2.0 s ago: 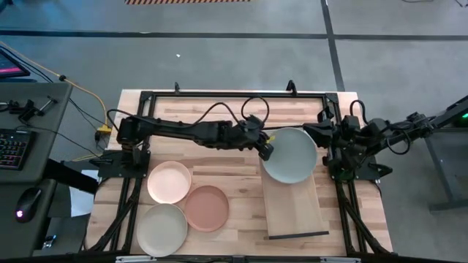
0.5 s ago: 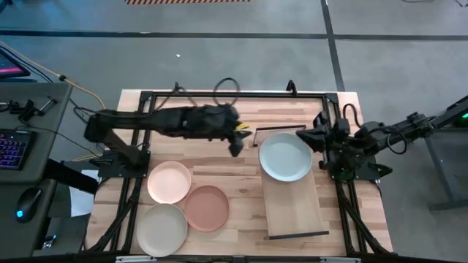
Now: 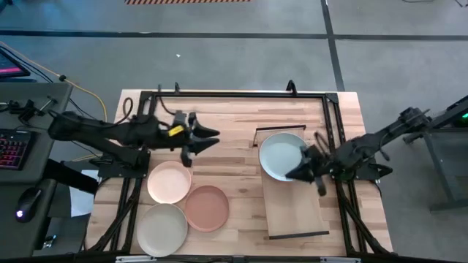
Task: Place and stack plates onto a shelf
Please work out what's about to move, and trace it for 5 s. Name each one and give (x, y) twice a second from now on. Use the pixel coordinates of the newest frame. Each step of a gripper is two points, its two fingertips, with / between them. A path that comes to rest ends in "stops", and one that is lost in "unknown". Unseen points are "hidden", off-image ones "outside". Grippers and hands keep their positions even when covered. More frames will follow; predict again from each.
robot's left gripper: (220, 133)/(219, 139) (217, 134)/(216, 140) (217, 133)/(216, 139) (215, 132)/(215, 138) (215, 132)/(215, 138) (213, 133)/(213, 139) (199, 126)/(199, 132) (204, 130)/(204, 136) (207, 132)/(209, 137) (177, 158)/(180, 162) (171, 161)/(174, 165)
robot's right gripper: (287, 176)/(287, 176) (284, 183)/(284, 183) (286, 181)/(286, 181) (284, 191)/(284, 191) (280, 186)/(280, 186) (280, 183)/(280, 183) (278, 161)/(278, 161) (287, 145)/(287, 145) (286, 144)/(286, 144) (285, 144)/(285, 144) (278, 150)/(278, 150)

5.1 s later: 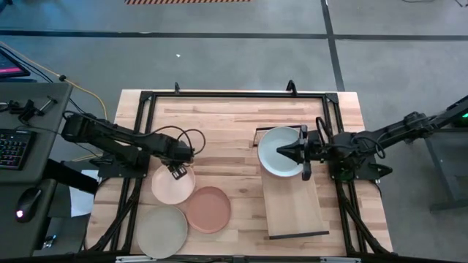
pale pink plate: (173, 183) (173, 183) (176, 181) (188, 161) (205, 148) (244, 164) (289, 189) (287, 197) (285, 205) stops
robot's left gripper: (172, 161)/(175, 165) (169, 159)/(172, 164) (169, 164)/(169, 164) (173, 150)/(174, 150) (184, 133)/(184, 133) (227, 142)/(227, 142) (277, 166)/(277, 166) (280, 180)/(280, 180) (280, 181)/(281, 183) (265, 163)/(266, 168) (250, 192)/(250, 192)
robot's right gripper: (278, 150)/(278, 150) (277, 151)/(277, 151) (277, 151)/(277, 151) (277, 151)/(277, 151) (278, 149)/(278, 149) (294, 126)/(294, 126) (303, 123)/(303, 123) stops

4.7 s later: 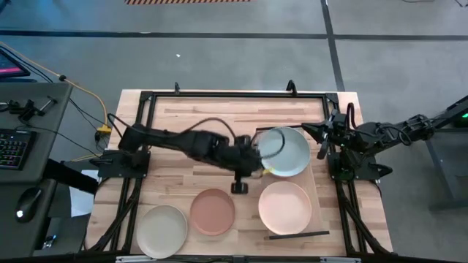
robot's left gripper: (256, 168)/(256, 170) (251, 197)/(251, 197) (252, 209)/(252, 209) (257, 206)/(257, 206) (255, 208)/(255, 208) (258, 206)/(258, 206) (264, 199)/(264, 199) (264, 185)/(264, 185) (252, 167)/(252, 167) (229, 150)/(229, 150) (225, 153)/(225, 153)
robot's right gripper: (302, 125)/(302, 125) (300, 130)/(300, 130) (299, 138)/(299, 138) (299, 137)/(299, 137) (298, 138)/(298, 138) (298, 139)/(298, 139) (298, 139)/(298, 139) (298, 139)/(298, 139) (298, 146)/(298, 146) (297, 145)/(297, 145) (289, 143)/(289, 143)

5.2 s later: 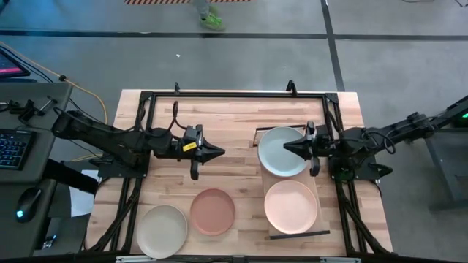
dark pink plate: (212, 212) (212, 212) (212, 212) (212, 212) (212, 212) (210, 204) (219, 197) (249, 199) (278, 201) (293, 204) (293, 207)
robot's left gripper: (225, 152)/(225, 152) (225, 150)/(225, 150) (216, 161)/(218, 165) (204, 188)/(206, 195) (200, 189)/(202, 196) (200, 193)/(201, 194) (200, 168)/(200, 168) (235, 166)/(235, 166) (274, 171)/(274, 171) (280, 177)/(280, 178) (281, 183)/(281, 184)
robot's right gripper: (285, 146)/(285, 146) (284, 146)/(284, 146) (284, 147)/(284, 147) (284, 147)/(284, 147) (284, 147)/(284, 147) (284, 148)/(284, 148) (284, 149)/(284, 149) (292, 136)/(292, 136) (310, 126)/(310, 126) (307, 129)/(307, 129) (307, 130)/(307, 130)

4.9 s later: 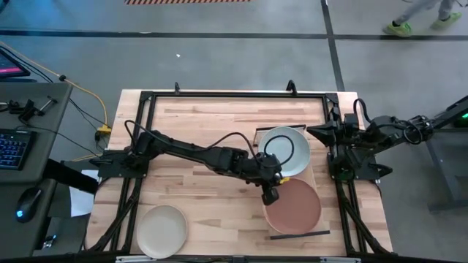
robot's left gripper: (280, 183)/(281, 184) (280, 183)/(281, 187) (270, 174)/(272, 180) (249, 157)/(249, 164) (221, 155)/(221, 157) (213, 152)/(213, 152) (213, 152)/(213, 152) (213, 153)/(213, 153) (213, 153)/(213, 154) (213, 159)/(213, 161) (177, 191)/(177, 200)
robot's right gripper: (307, 130)/(307, 130) (307, 130)/(307, 130) (306, 130)/(306, 130) (304, 139)/(304, 139) (299, 140)/(299, 140) (291, 144)/(291, 144) (291, 143)/(291, 143) (291, 146)/(291, 146) (291, 148)/(291, 148) (291, 140)/(291, 140) (285, 143)/(285, 143)

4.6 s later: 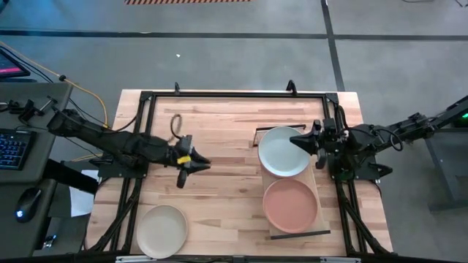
beige plate: (162, 232) (162, 232) (162, 232) (175, 222) (196, 205) (239, 196) (287, 197) (289, 204) stops
robot's left gripper: (211, 163)/(211, 167) (172, 197)/(172, 206) (169, 202)/(167, 211) (167, 210)/(167, 210) (179, 192)/(179, 192) (228, 169)/(228, 169) (274, 170)/(274, 170) (277, 176)/(277, 177) (280, 169)/(281, 175) (263, 163)/(263, 169) (262, 187)/(262, 187)
robot's right gripper: (291, 139)/(291, 139) (283, 145)/(283, 145) (281, 148)/(281, 148) (281, 148)/(281, 148) (283, 152)/(283, 152) (299, 142)/(299, 142) (304, 139)/(304, 139) stops

